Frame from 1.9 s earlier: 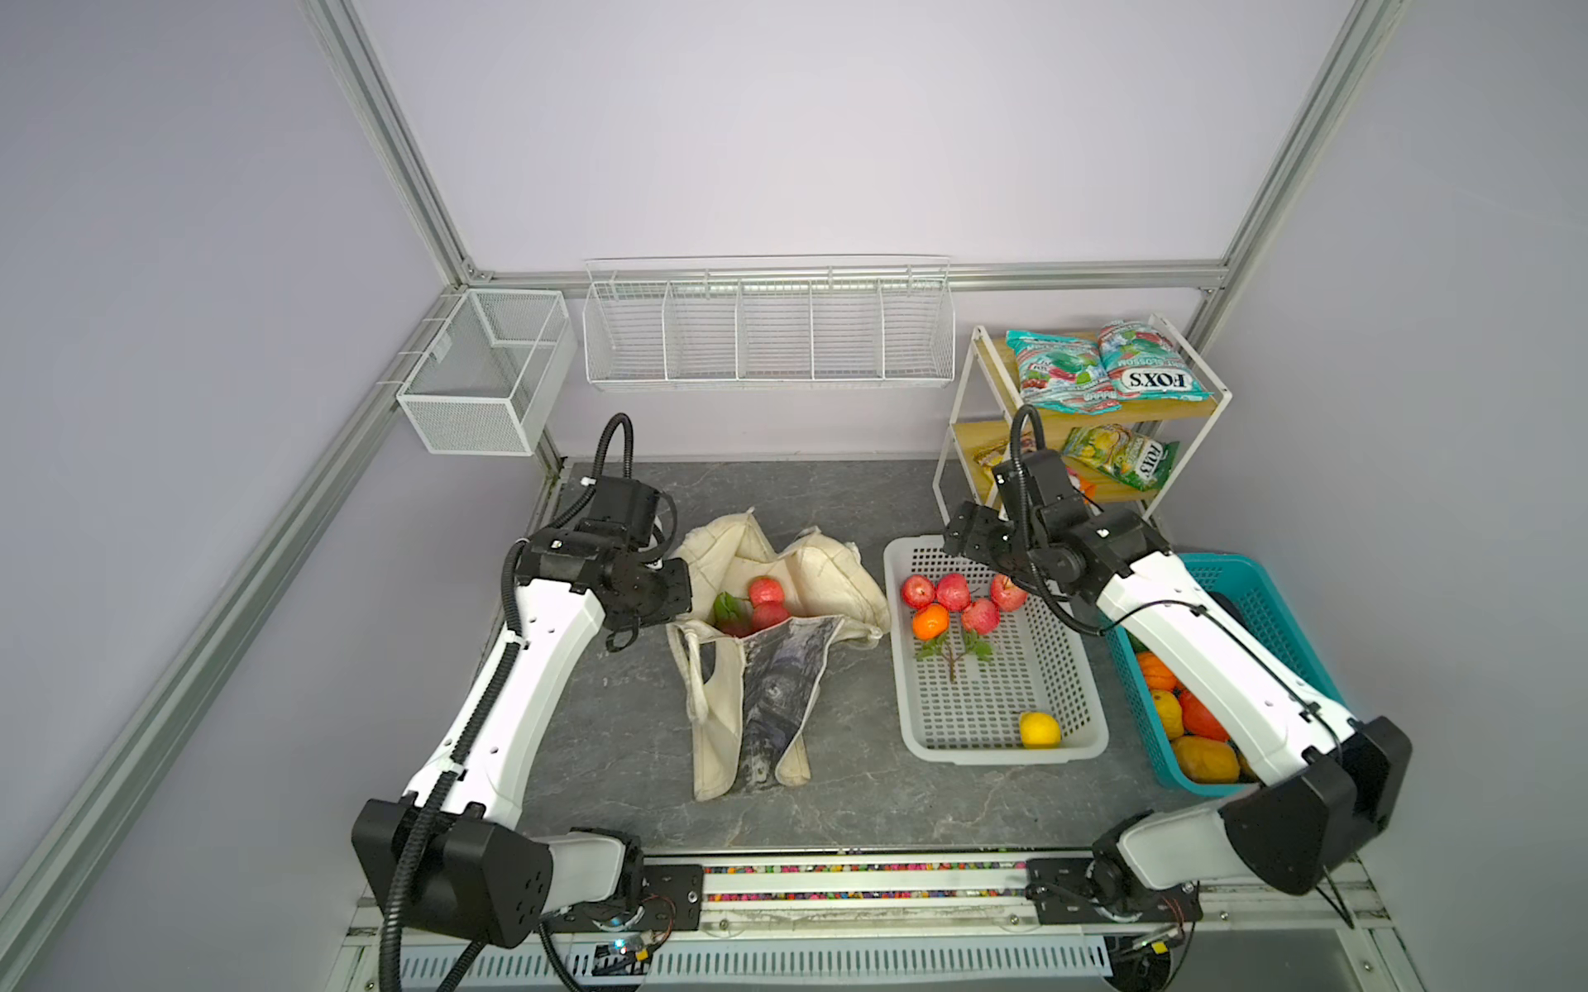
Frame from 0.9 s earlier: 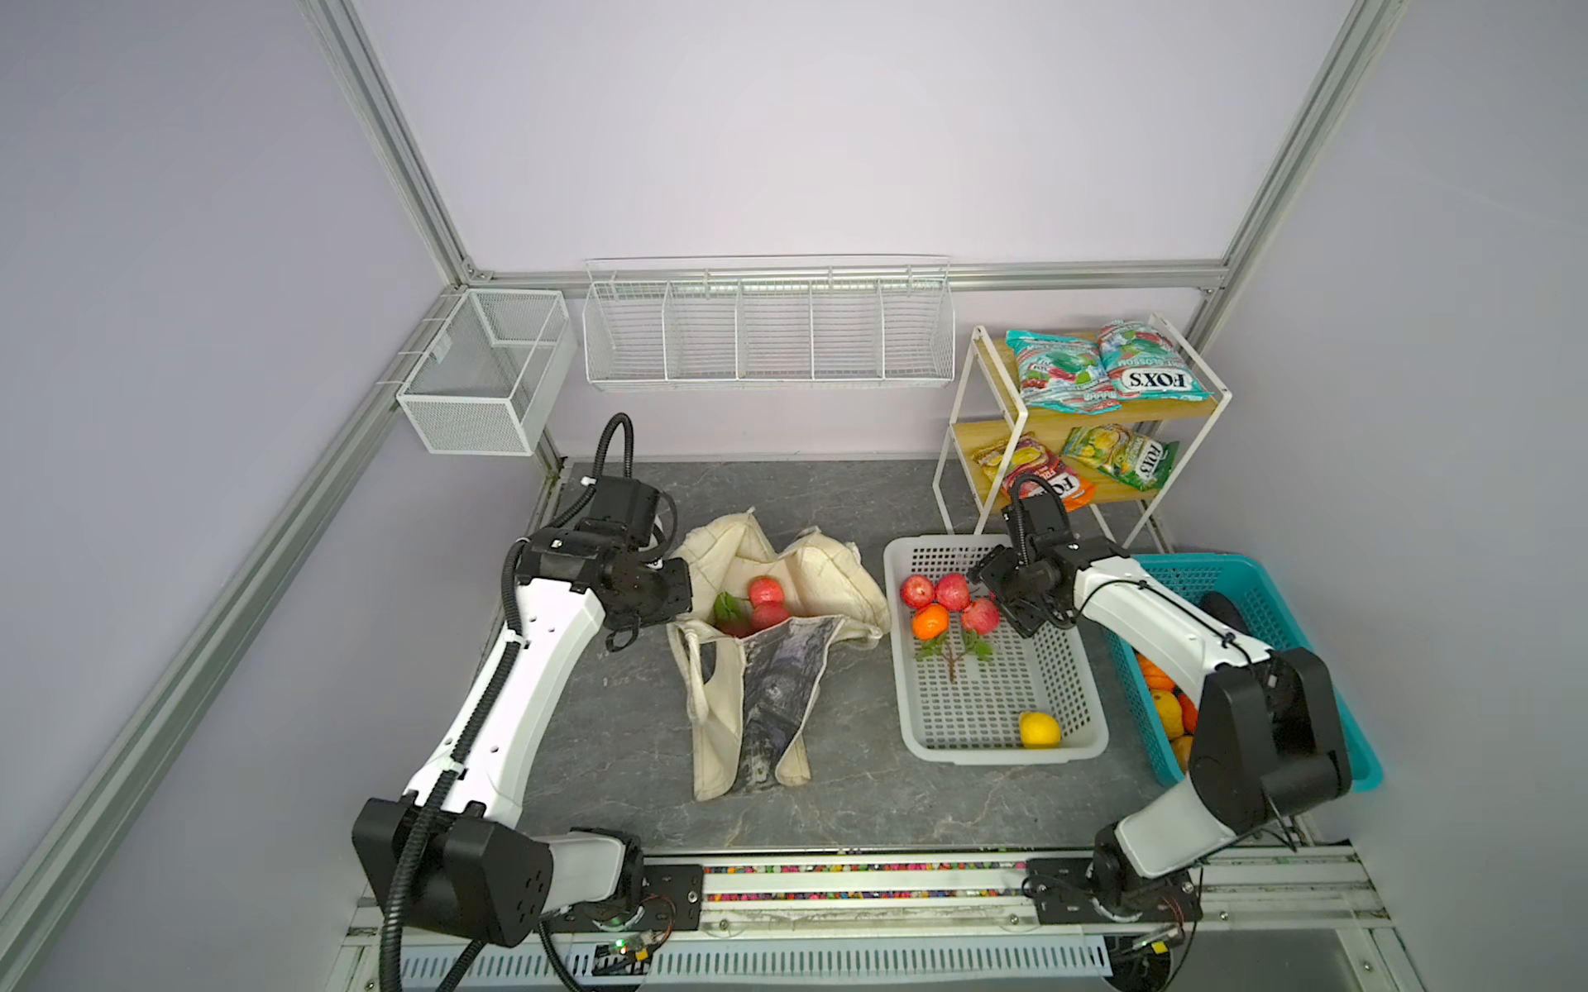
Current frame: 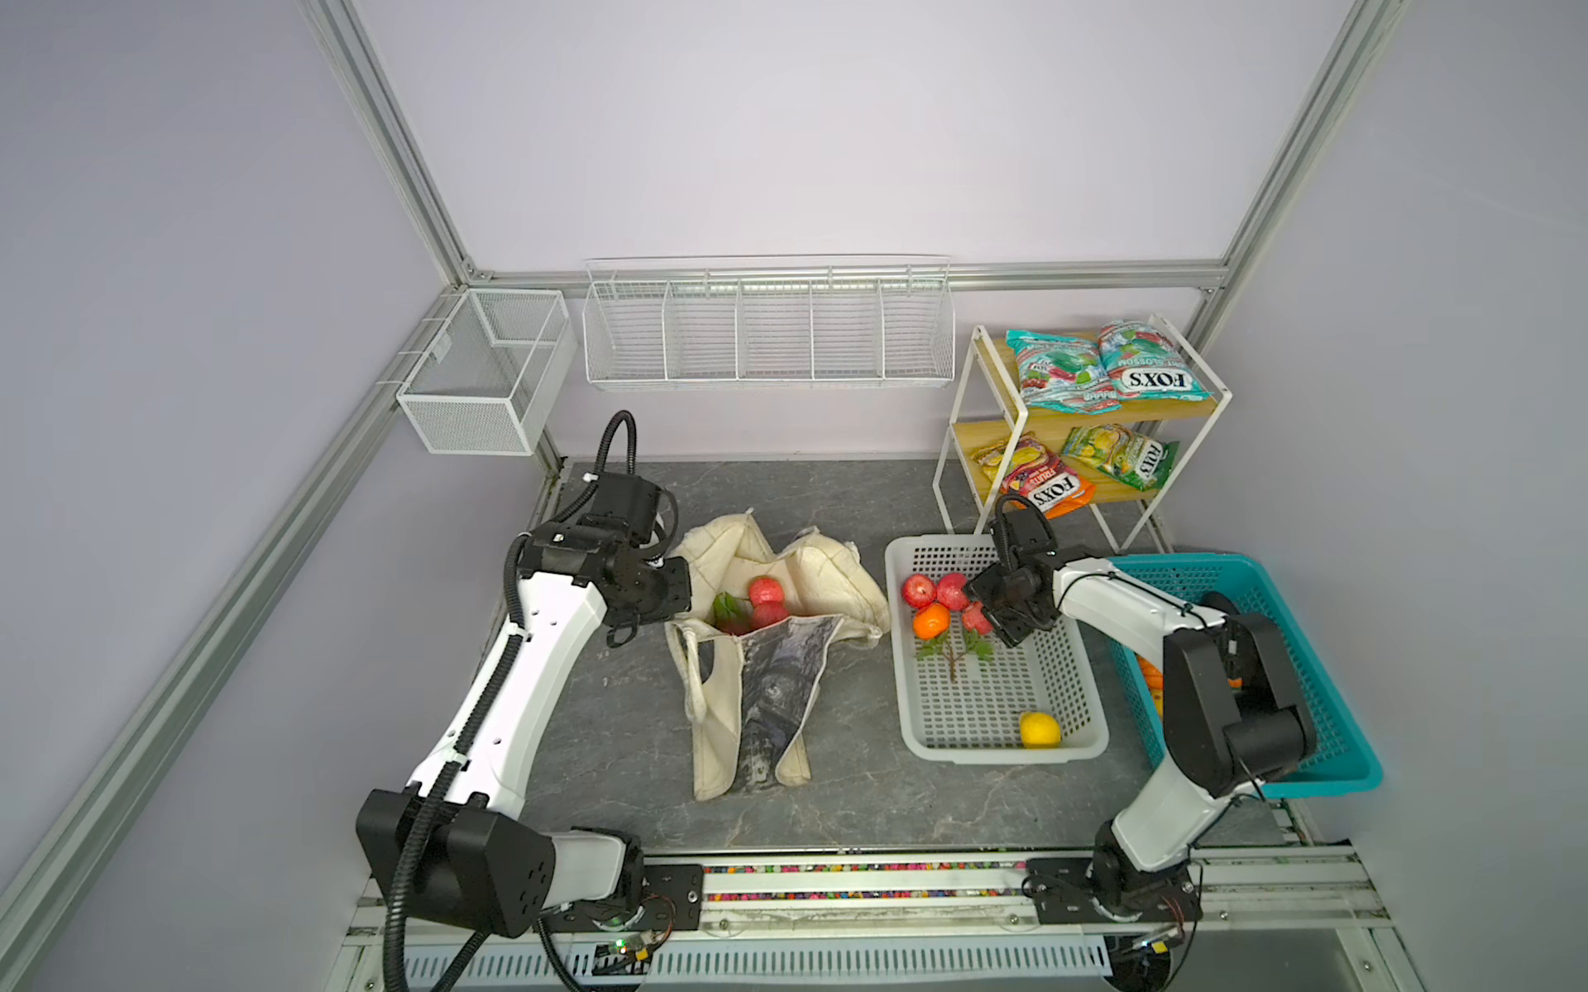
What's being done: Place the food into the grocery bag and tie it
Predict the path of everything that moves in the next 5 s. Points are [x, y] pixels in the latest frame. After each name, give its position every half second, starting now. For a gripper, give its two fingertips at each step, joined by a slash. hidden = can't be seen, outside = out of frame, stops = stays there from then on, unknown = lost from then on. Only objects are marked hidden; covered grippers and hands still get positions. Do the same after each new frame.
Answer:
red apple: [978, 615] [983, 618] [980, 607] [903, 582] [826, 558] hidden hidden hidden hidden hidden [769, 615]
robot's right gripper: [971, 599]/[998, 631] [975, 608]/[994, 632] [986, 593]/[1005, 616] [948, 547]/[975, 565] [811, 559]/[842, 557] [752, 598]/[779, 583] [746, 610]/[772, 593] [755, 650]/[779, 635] [744, 658]/[789, 631] [750, 615]/[795, 589] [929, 517]/[987, 521]

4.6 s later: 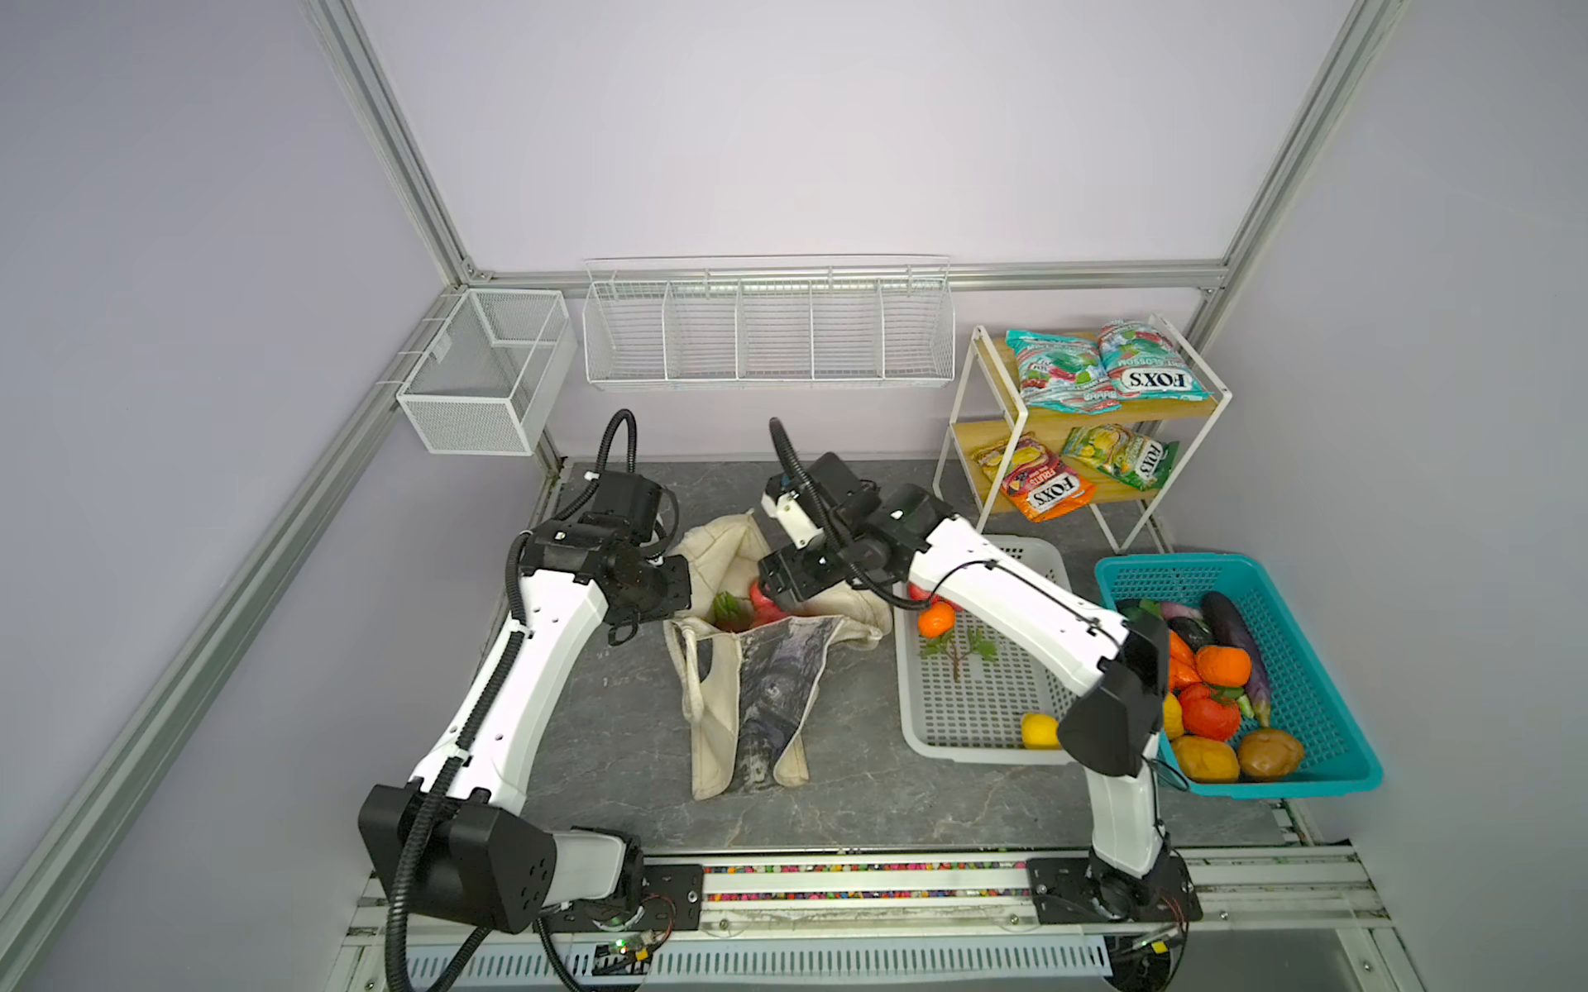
round orange vegetable: [1221, 665] hidden [1221, 665] [1219, 665] [1218, 664] [1203, 653] [1169, 632] [1136, 610] [973, 579] [809, 548] [770, 596]
robot's right gripper: [763, 588]/[810, 564] [994, 519]/[1053, 535] [1198, 612]/[1243, 665] [1216, 636]/[1249, 690] [1204, 633]/[1235, 688] [1212, 636]/[1232, 675] [1233, 620]/[1245, 652] [1144, 588]/[1159, 620] [931, 563]/[961, 578] [793, 534]/[823, 534] [742, 594]/[769, 586]

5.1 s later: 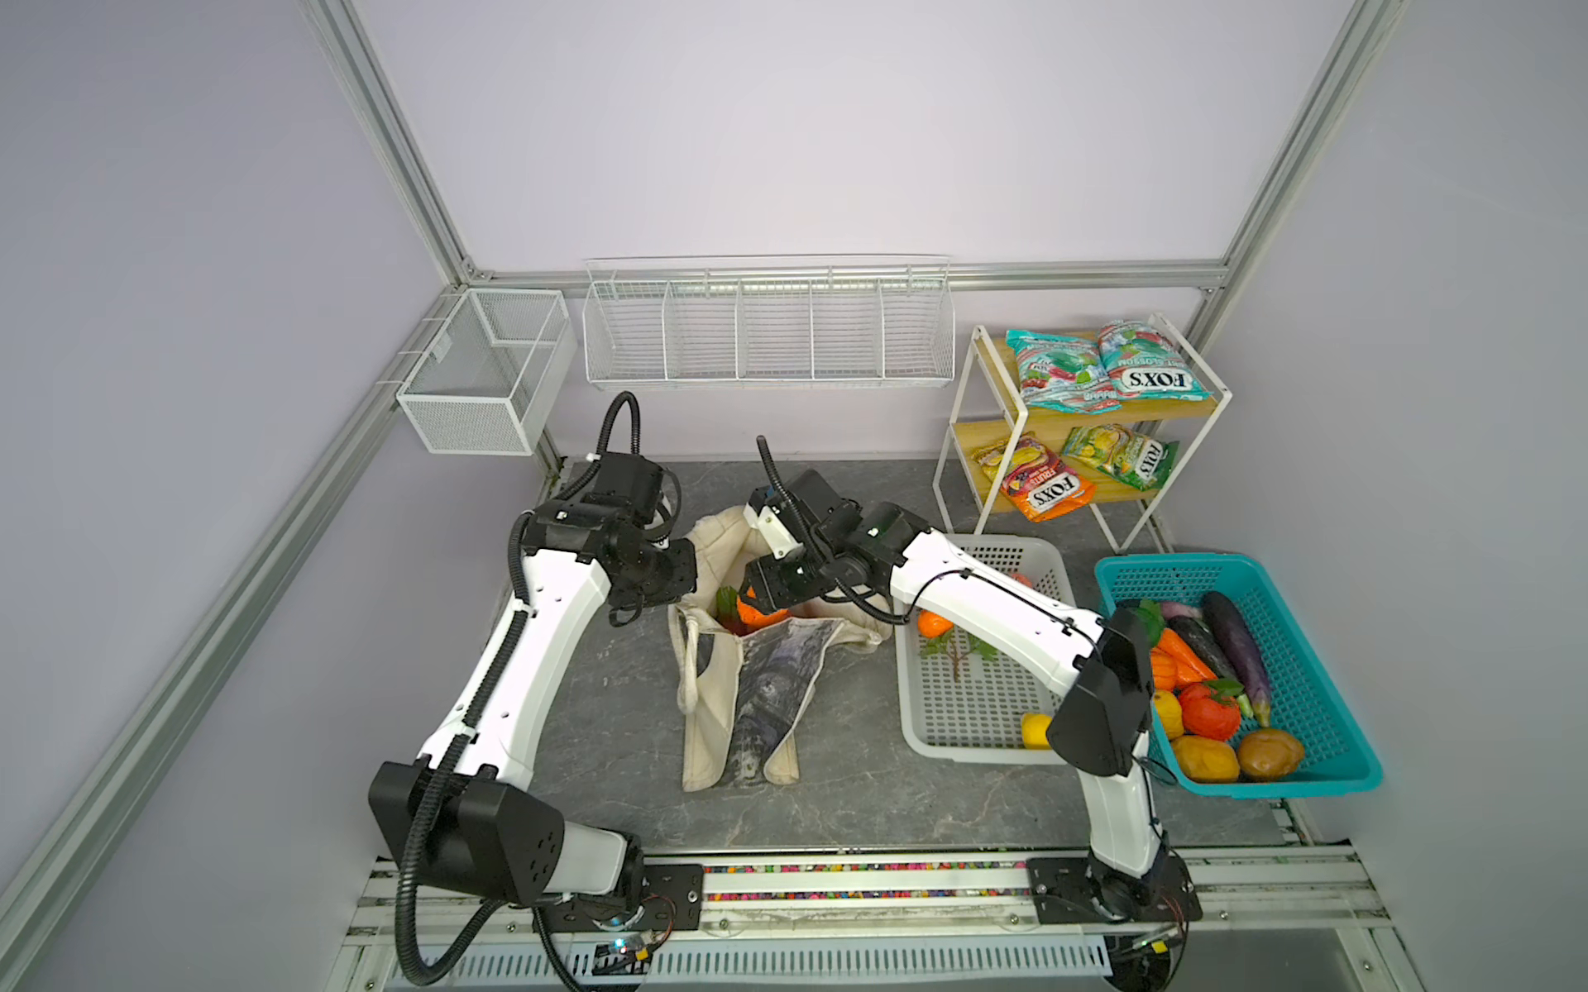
robot's right gripper: [743, 596]/[770, 587] [746, 616]/[772, 605] [749, 641]/[773, 631] [744, 643]/[769, 632] [742, 651]/[780, 632] [760, 621]/[804, 594] [877, 532]/[932, 514] [1118, 550]/[1177, 587] [1218, 633]/[1259, 685] [1207, 677]/[1245, 727] [1194, 689]/[1233, 737]

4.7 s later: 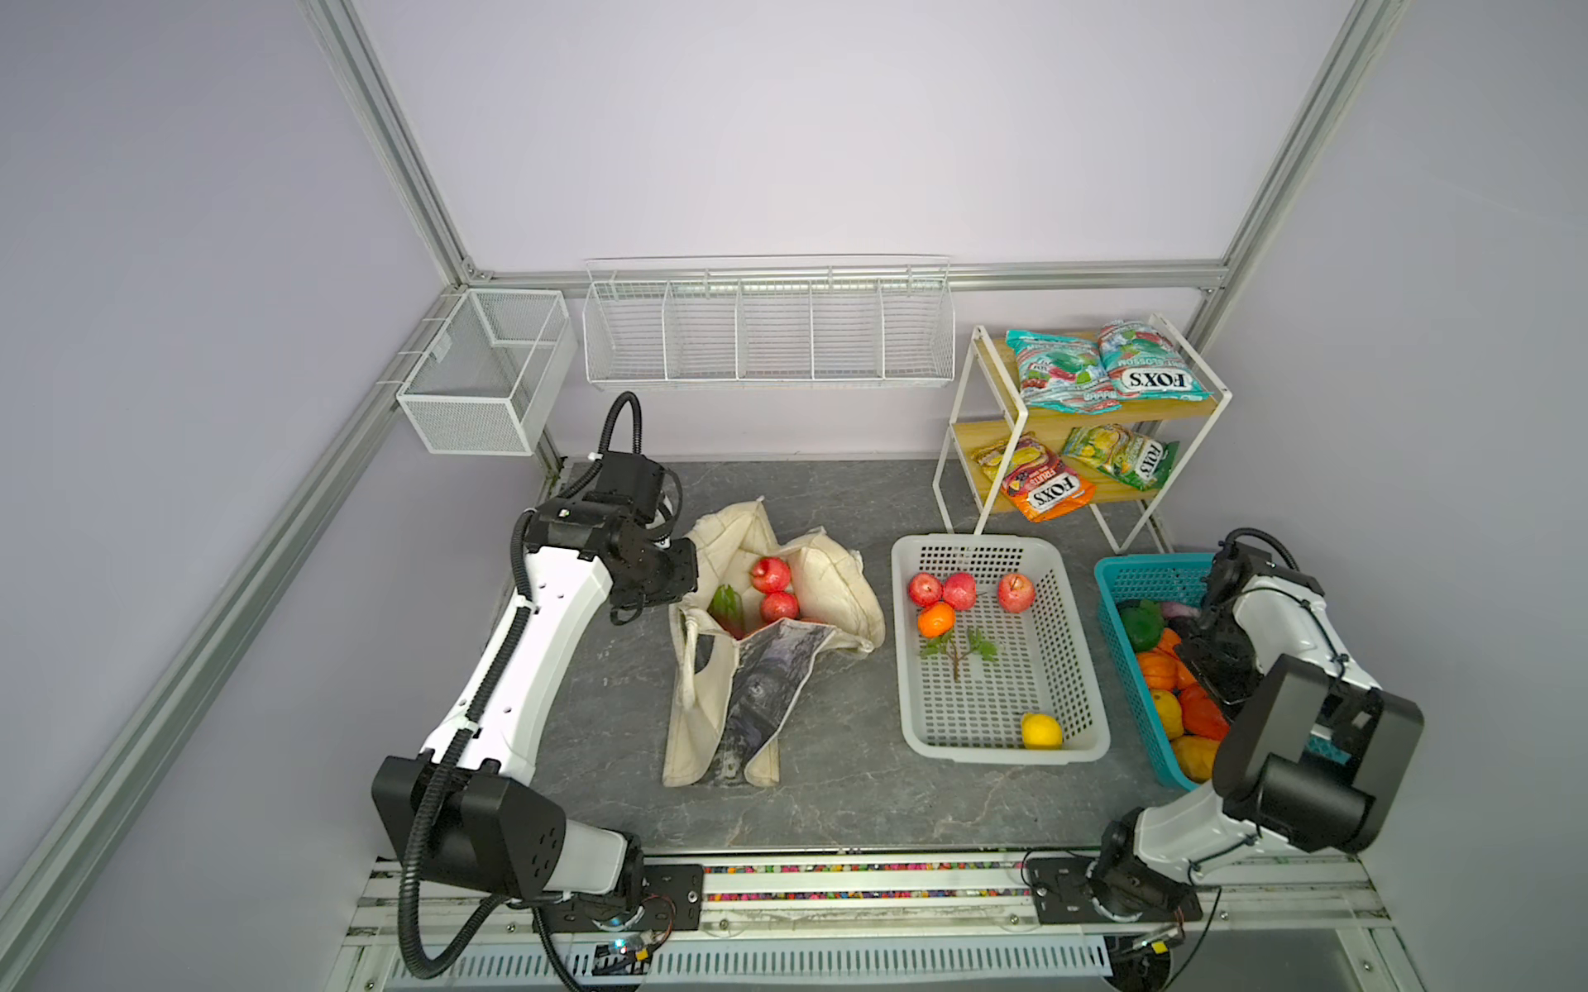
large red tomato: [1208, 712] [1207, 712] [1204, 711] [1202, 702] [1193, 681] [1166, 653] [1013, 602] [829, 546] [758, 569] hidden hidden
robot's right gripper: [1205, 683]/[1243, 733] [1192, 685]/[1233, 732] [1191, 686]/[1234, 732] [1188, 682]/[1226, 725] [1207, 664]/[1236, 703] [1175, 625]/[1202, 669] [1070, 587]/[1101, 627] [810, 522]/[848, 538] [726, 550]/[762, 558] [713, 591]/[750, 583] [711, 625]/[744, 610]

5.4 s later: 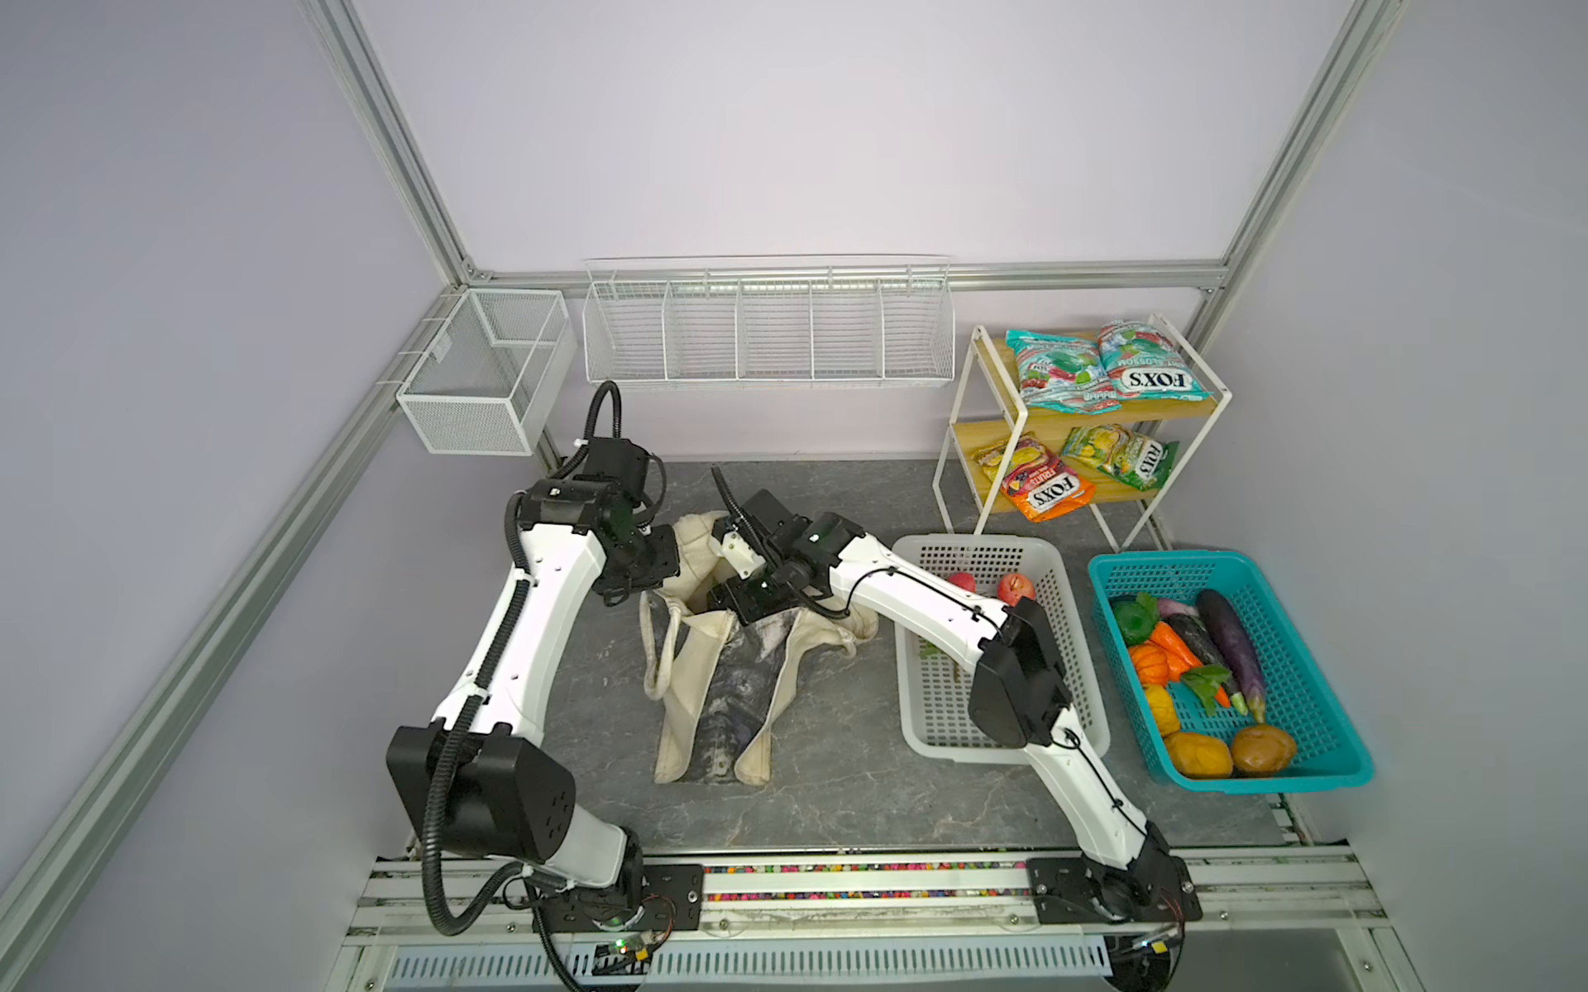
robot's right gripper: [709, 625]/[751, 607] [713, 627]/[756, 607] [738, 554]/[785, 530] [928, 413]/[984, 416] [1114, 389]/[1144, 440] [1154, 369]/[1156, 421] [1111, 381]/[1114, 421] [1102, 374]/[1105, 409] [1095, 370]/[1100, 406] [1093, 383]/[1096, 401] [1090, 361]/[1091, 363]

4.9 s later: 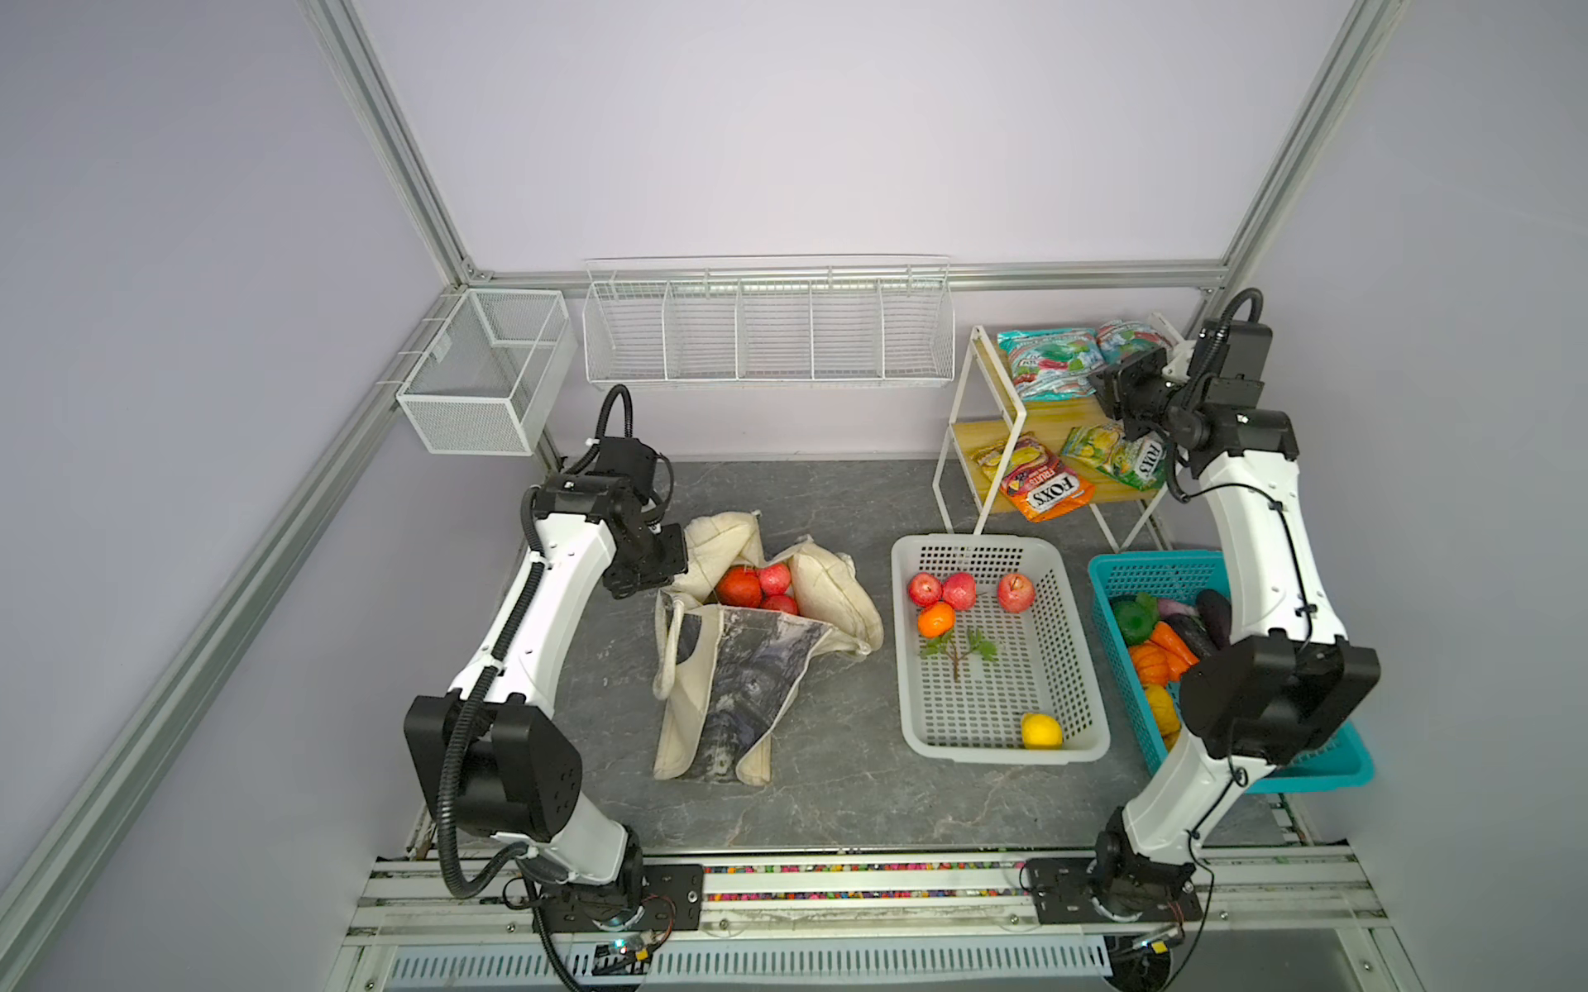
teal candy packet: [1052, 362] [1068, 330] [1050, 289] [931, 373] [835, 478] [771, 556] [755, 591] [740, 603] stops
robot's right gripper: [1089, 376]/[1090, 378] [1107, 281]/[1108, 283] [1089, 235]/[1089, 237] [939, 340]/[939, 340] [836, 458]/[836, 457] [784, 543]/[784, 541] [768, 580]/[768, 578] [735, 611]/[736, 608] [734, 624]/[752, 590] [746, 551]/[778, 508] [834, 512]/[887, 518]

